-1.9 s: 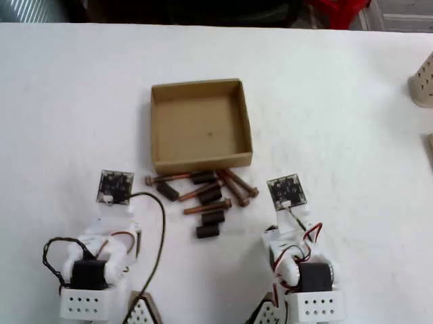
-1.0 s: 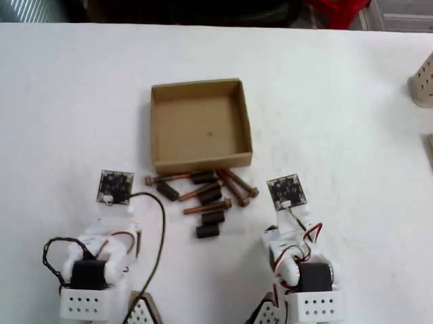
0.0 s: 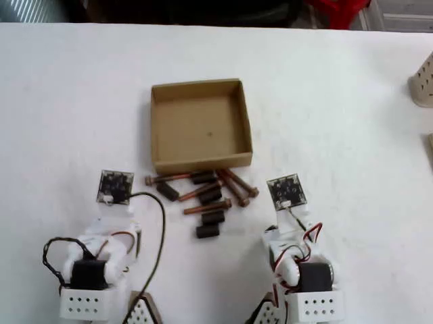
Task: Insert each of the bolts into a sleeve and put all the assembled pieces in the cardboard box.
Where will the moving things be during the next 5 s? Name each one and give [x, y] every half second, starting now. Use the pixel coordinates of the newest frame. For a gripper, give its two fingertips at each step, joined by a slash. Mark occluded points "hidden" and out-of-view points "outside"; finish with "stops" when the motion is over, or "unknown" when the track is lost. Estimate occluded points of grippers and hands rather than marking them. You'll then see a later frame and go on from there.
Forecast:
left gripper: [122, 235]/[129, 236] [113, 230]/[120, 230] [108, 227]/[115, 228] [107, 228]/[114, 229] [105, 229]/[112, 230] [104, 229]/[112, 230] [104, 229]/[112, 230] [104, 229]/[112, 230] [104, 229]/[112, 230] [104, 229]/[112, 230] [107, 227]/[121, 228]
right gripper: [275, 238]/[283, 235] [288, 232]/[296, 231] [298, 232]/[305, 230] [290, 236]/[297, 232] [272, 226]/[279, 220] [226, 205]/[235, 195] [171, 195]/[183, 180] [166, 197]/[177, 182] [167, 196]/[175, 184] [175, 195]/[182, 186] [214, 203]/[221, 194]

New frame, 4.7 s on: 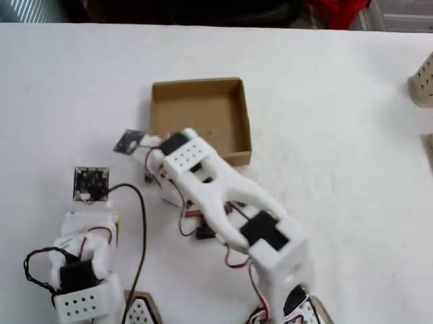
cardboard box: [200, 124] [200, 124] [200, 124] [200, 124] [203, 119] [204, 117] stops
copper-coloured bolt: [168, 176] [168, 176] [168, 176] [168, 176] hidden hidden [166, 178] [165, 178] [164, 179] [164, 167] [164, 167]
left gripper: [104, 229]/[112, 230] [109, 225]/[127, 226] [125, 204]/[143, 206] [141, 183]/[159, 185] [158, 173]/[177, 176] [165, 174]/[184, 176] [161, 175]/[179, 178] [153, 179]/[171, 181] [143, 186]/[160, 186] [136, 162]/[151, 161] [146, 169]/[168, 163]
right gripper: [183, 196]/[189, 186] [235, 208]/[243, 199] [239, 206]/[248, 198] [244, 205]/[252, 197] stops

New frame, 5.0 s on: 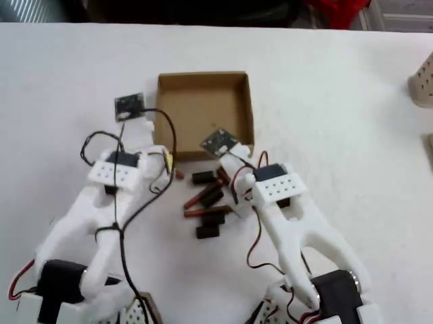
copper-coloured bolt: [164, 167] [164, 166] [159, 171] [154, 175] [148, 179] [147, 180] stops
left gripper: [146, 169]/[168, 163] [150, 166]/[174, 159] [143, 168]/[165, 156] [140, 168]/[162, 159] [138, 167]/[161, 164] [137, 166]/[156, 163] [141, 164]/[150, 163] stops
right gripper: [246, 205]/[254, 197] [246, 205]/[254, 197] [246, 206]/[254, 198] [246, 206]/[254, 198] [246, 206]/[254, 198] [246, 206]/[254, 198] [246, 206]/[254, 198] [248, 208]/[258, 201] [224, 189]/[235, 182] [200, 171]/[212, 163] [191, 163]/[204, 156]

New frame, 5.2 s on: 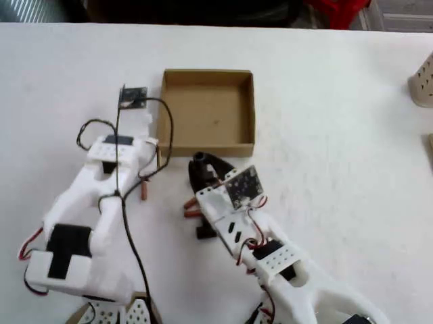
copper-coloured bolt: [144, 178] [142, 161] [165, 144] [189, 128] [203, 129] [207, 130] [201, 124] [205, 126] [205, 129] [203, 138] [202, 144]
left gripper: [139, 161]/[147, 161] [136, 142]/[144, 142] [159, 131]/[169, 133] [183, 120]/[195, 123] [197, 123]/[209, 127] [202, 125]/[213, 128] [195, 118]/[206, 121] [200, 120]/[211, 123] [201, 125]/[212, 128] [197, 134]/[213, 138] [193, 141]/[219, 146]

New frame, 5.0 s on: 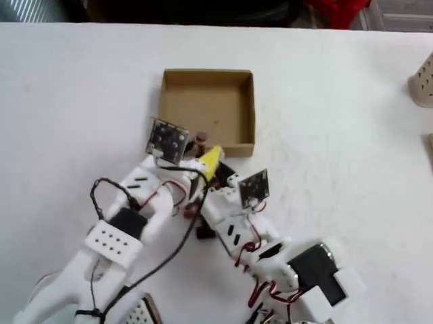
black sleeve: hidden hidden [204, 164] [207, 164] [223, 159] [237, 134] [243, 120] [243, 120] [243, 120] hidden hidden
copper-coloured bolt: [202, 144] [202, 161] [203, 160] [207, 161] [223, 155] [236, 133] [242, 122] [243, 123] [244, 124] hidden hidden
left gripper: [193, 141]/[219, 146] [189, 142]/[229, 155] [149, 123]/[191, 121] [107, 141]/[129, 127] [107, 185]/[119, 180] [110, 194]/[121, 190] stops
right gripper: [196, 163]/[210, 159] [196, 164]/[210, 159] [195, 164]/[210, 160] [199, 165]/[213, 160] [216, 159]/[230, 153] [229, 136]/[243, 131] [235, 123]/[249, 118] [237, 122]/[251, 118] [239, 122]/[253, 117] [234, 126]/[248, 120] [227, 132]/[242, 124]

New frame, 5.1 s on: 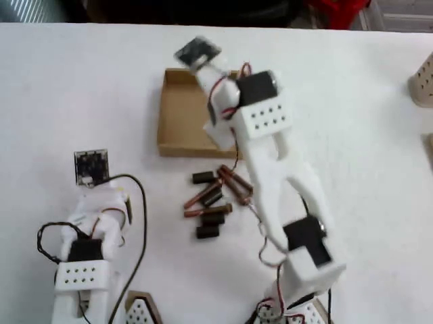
left gripper: [111, 194]/[122, 191] [111, 194]/[122, 191] [111, 194]/[122, 191] [111, 194]/[122, 191] [111, 194]/[122, 191] [111, 194]/[122, 191] [111, 194]/[122, 191] [113, 194]/[124, 191] [123, 189]/[134, 189] [147, 188]/[159, 190] [196, 195]/[206, 200]
right gripper: [226, 134]/[240, 124] [211, 189]/[219, 174] [206, 188]/[210, 172] [205, 190]/[206, 173] [200, 185]/[200, 171] [200, 183]/[200, 171] [222, 176]/[226, 166] [269, 169]/[279, 165] [295, 186]/[307, 185] [316, 201]/[329, 202] [316, 202]/[328, 203]

